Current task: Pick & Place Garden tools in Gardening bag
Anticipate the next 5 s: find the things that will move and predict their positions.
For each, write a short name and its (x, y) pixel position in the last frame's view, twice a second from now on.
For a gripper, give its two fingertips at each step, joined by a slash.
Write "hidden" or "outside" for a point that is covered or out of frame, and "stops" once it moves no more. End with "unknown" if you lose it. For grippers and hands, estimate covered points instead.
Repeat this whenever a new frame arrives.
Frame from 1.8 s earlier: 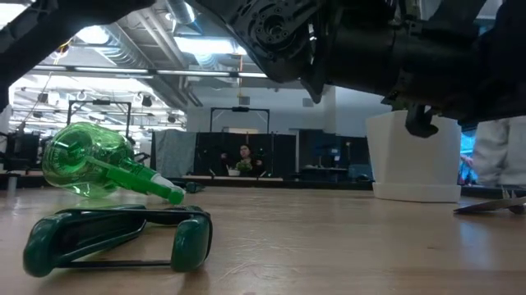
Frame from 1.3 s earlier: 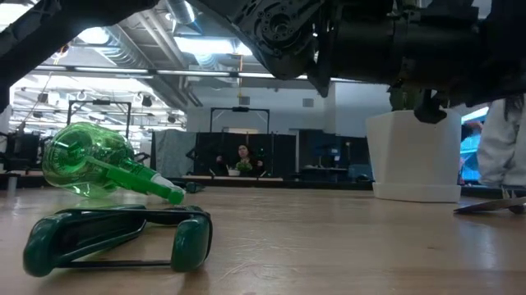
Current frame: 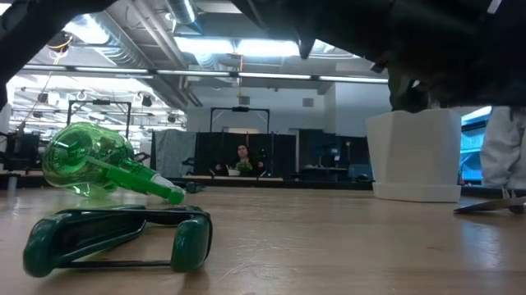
robot's left gripper: outside (524, 113)/(524, 113) outside outside outside outside outside outside outside outside outside
robot's right gripper: outside outside outside (490, 59)/(461, 70) outside outside (486, 79)/(457, 89) outside outside/(434, 28) (474, 19)/(430, 45) (444, 60)/(415, 70)

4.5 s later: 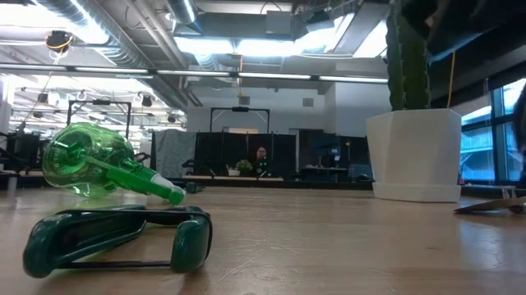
robot's left gripper: outside outside (274, 47)/(274, 47) (250, 95)/(250, 95) (227, 141)/(227, 141) (203, 155)/(203, 155) (191, 159)/(192, 159) (180, 164)/(180, 164) (175, 166)/(178, 166) stops
robot's right gripper: (474, 19)/(430, 45) (444, 60)/(415, 70) (412, 80)/(391, 90) (347, 35)/(341, 47) (301, 11)/(301, 25) (302, 15)/(302, 28) (304, 22)/(304, 35) stops

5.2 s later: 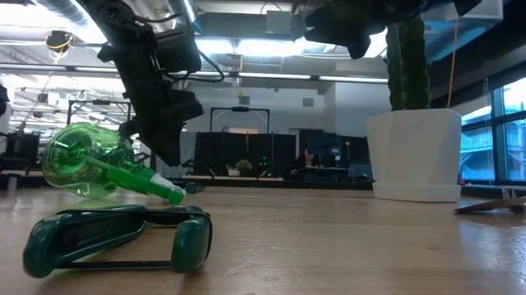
green-handled pruning shears: (184, 188) (184, 188) (184, 188) (184, 188) (184, 188) (185, 187) (186, 180) (190, 155) (202, 81) (220, 32) (266, 33)
robot's left gripper: (174, 166)/(178, 166) (175, 165)/(179, 165) (170, 181)/(179, 182) (173, 184)/(183, 186) (172, 184)/(181, 186) (171, 187)/(178, 189) (177, 188)/(178, 189) (183, 158)/(184, 158) (200, 85)/(201, 85) (229, 29)/(230, 27) (268, 44)/(270, 44)
robot's right gripper: (305, 20)/(304, 34) (309, 9)/(306, 25) (312, 1)/(309, 18) (314, 3)/(311, 21) (314, 4)/(311, 22) (315, 6)/(312, 24) (315, 7)/(312, 25) (318, 14)/(316, 32) outside/(319, 15) outside outside

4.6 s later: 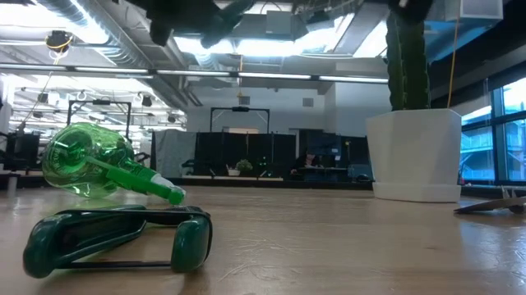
green-handled pruning shears: (225, 20) (280, 37) (317, 36) (314, 33) (313, 33) (310, 31) (311, 33) (328, 24) (399, 16) hidden hidden
robot's left gripper: (235, 31)/(236, 30) (283, 44)/(285, 43) (308, 44)/(310, 44) (307, 40)/(309, 39) (307, 39)/(309, 38) (304, 37)/(306, 37) (304, 39)/(306, 39) (284, 35)/(292, 37) (272, 35)/(280, 37) (270, 32)/(278, 34) (268, 22)/(277, 24)
robot's right gripper: outside outside outside/(398, 3) outside outside/(346, 3) outside/(334, 16) (321, 7)/(324, 10) outside outside outside outside

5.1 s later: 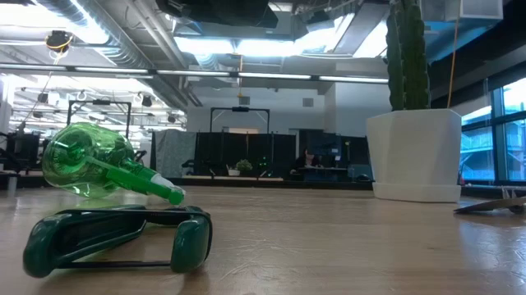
robot's left gripper: (267, 21)/(277, 23) (268, 21)/(277, 22) (267, 24)/(276, 25) (266, 20)/(275, 21) (266, 23)/(276, 24) (267, 32)/(276, 33) (266, 38)/(275, 39) (265, 36)/(274, 37) (268, 36)/(277, 36) stops

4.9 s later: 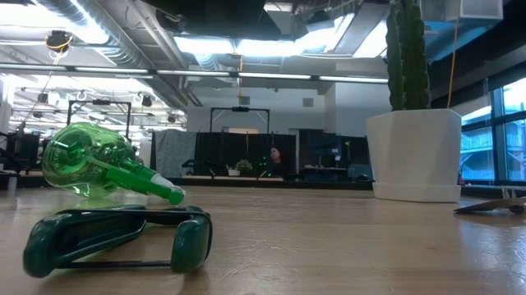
green-handled pruning shears: hidden hidden hidden hidden (518, 18) (488, 15) (472, 8) (454, 3) (434, 2) (417, 2) hidden
robot's left gripper: (270, 35)/(279, 36) (270, 35)/(279, 35) (269, 32)/(279, 32) (269, 31)/(278, 31) (347, 14)/(353, 2) outside outside outside outside outside outside

